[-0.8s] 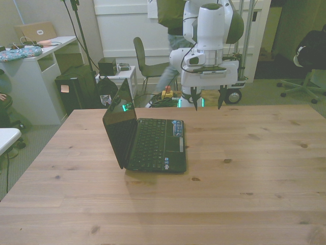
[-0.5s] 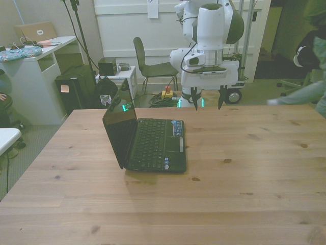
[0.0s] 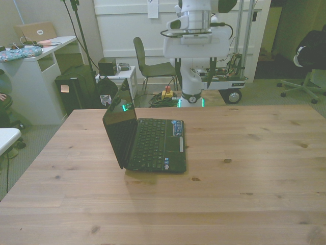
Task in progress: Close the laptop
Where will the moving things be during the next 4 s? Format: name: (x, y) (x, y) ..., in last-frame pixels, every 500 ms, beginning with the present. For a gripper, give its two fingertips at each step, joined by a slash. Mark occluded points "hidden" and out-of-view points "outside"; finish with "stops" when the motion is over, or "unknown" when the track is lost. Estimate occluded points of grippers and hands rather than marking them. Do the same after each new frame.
white robot gripper: (182, 87)/(208, 87) (144, 67)/(172, 66) (96, 70)/(118, 70) (77, 85)/(96, 85) (79, 104)/(98, 104) (85, 105)/(102, 105) (92, 106)/(106, 106) (108, 108)/(115, 108) (121, 109)/(124, 109)

